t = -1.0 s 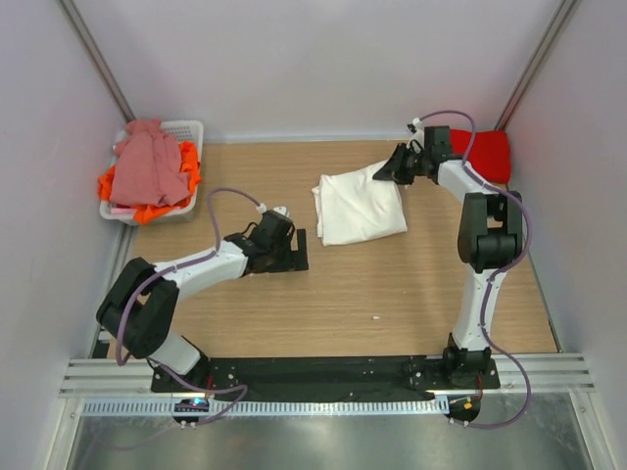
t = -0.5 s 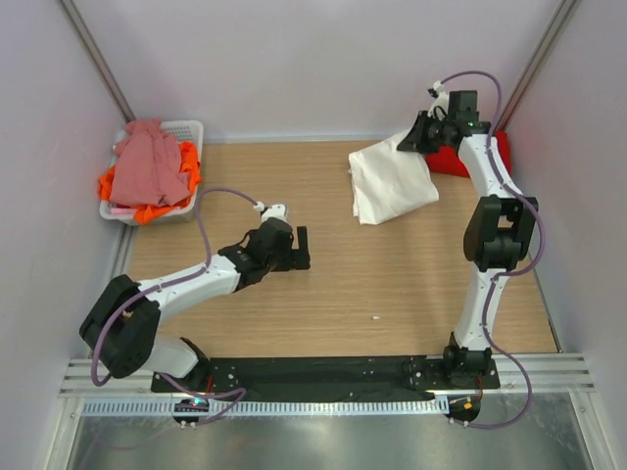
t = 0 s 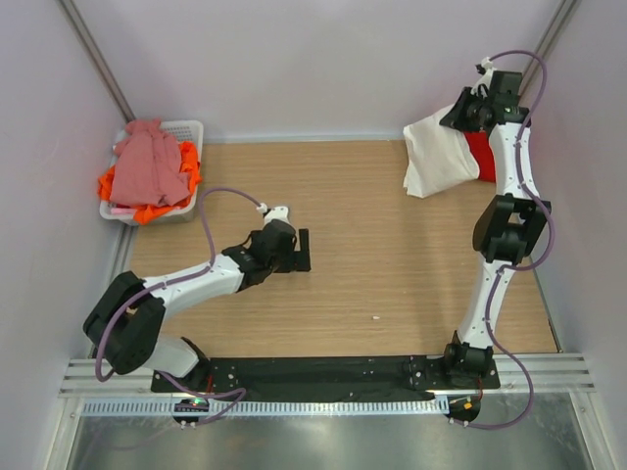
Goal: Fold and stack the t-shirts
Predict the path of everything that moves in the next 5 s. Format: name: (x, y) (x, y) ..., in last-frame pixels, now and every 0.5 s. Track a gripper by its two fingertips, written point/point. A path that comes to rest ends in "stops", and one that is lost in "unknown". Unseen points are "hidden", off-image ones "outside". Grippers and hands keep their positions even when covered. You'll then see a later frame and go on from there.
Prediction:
folded white t-shirt: (440, 153) (442, 133) (453, 124) (459, 134) (465, 144) (468, 150) (470, 152) (471, 152) stops
robot's right gripper: (440, 122)/(442, 123) (450, 101)/(452, 102) (464, 94)/(466, 95) (481, 105)/(483, 106) (494, 127)/(496, 128) (489, 131)/(515, 143) (543, 106)/(569, 130) (505, 154)/(522, 178) (477, 184)/(488, 200) (488, 175)/(491, 179) (494, 176)/(494, 176)

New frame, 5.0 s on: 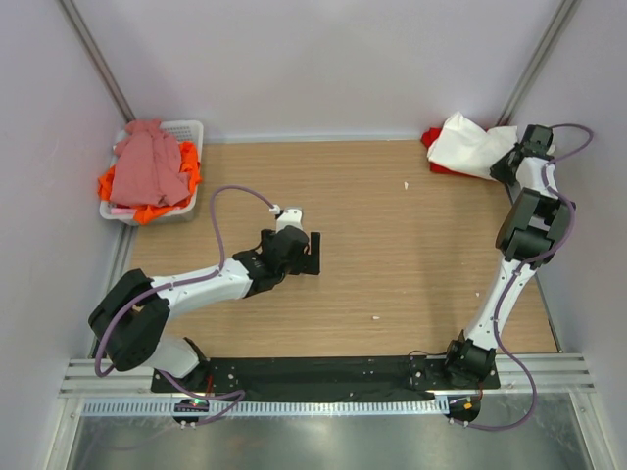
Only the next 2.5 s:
robot's right gripper: (494, 176)/(495, 176) (502, 178)/(502, 178) (497, 171)/(514, 187) (504, 131)/(524, 155) (369, 241)/(394, 250) (366, 259)/(389, 266)

